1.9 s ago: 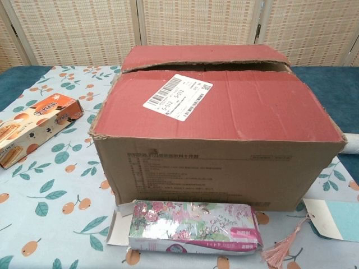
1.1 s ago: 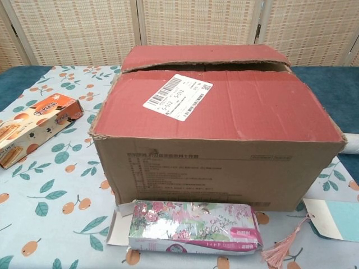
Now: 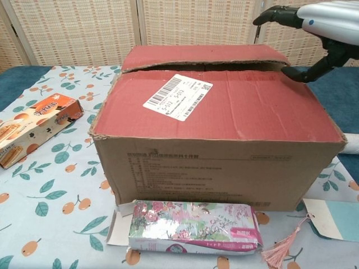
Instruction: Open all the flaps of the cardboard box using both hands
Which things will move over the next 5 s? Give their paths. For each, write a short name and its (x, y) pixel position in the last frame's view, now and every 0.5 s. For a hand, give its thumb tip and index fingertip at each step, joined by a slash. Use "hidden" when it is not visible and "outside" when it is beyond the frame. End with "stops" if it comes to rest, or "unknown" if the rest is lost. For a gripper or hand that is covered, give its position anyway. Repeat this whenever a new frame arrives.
right robot hand: (283, 69)/(254, 23) (266, 68)/(242, 27) (262, 38)/(242, 4) (256, 6)/(241, 0) outside outside (296, 8)/(275, 0) (296, 24)/(269, 9) (299, 41)/(267, 28) (295, 50)/(261, 37) (312, 35)/(268, 16)

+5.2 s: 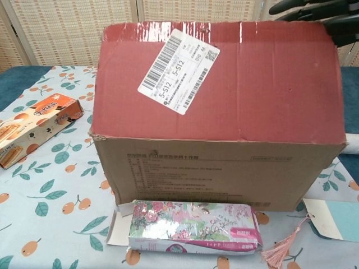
cardboard box with red flaps: (214, 123) (211, 116) (215, 142) (215, 156) (215, 156) (215, 156) (215, 156) (215, 156) (216, 155) (217, 155) (218, 149)
right robot hand: (325, 24)/(275, 0) outside outside outside (269, 72)/(255, 61) (178, 99)/(195, 77) (181, 103)/(196, 80) (187, 107)/(197, 88) (196, 98)/(210, 84) (208, 74)/(222, 67) (254, 16)/(264, 20)

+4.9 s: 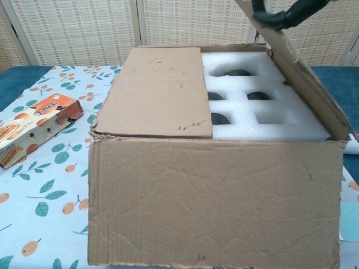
cardboard box with red flaps: (218, 150) (219, 148) (217, 156) (217, 156) (217, 156) (217, 156) (217, 156) (217, 156) (217, 156) (212, 153) (209, 150)
left robot hand: outside outside outside outside (75, 75)/(112, 51) (160, 54)/(181, 73) (213, 54)/(222, 87) (206, 64)/(209, 99) (199, 63)/(204, 90) (175, 17)/(182, 45) (129, 1)/(146, 15)

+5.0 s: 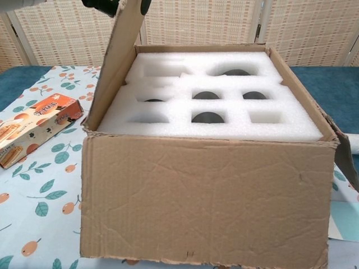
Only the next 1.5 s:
cardboard box with red flaps: (209, 150) (204, 147) (198, 147) (204, 152)
left robot hand: (126, 0)/(144, 13) (74, 0)/(106, 1) outside outside

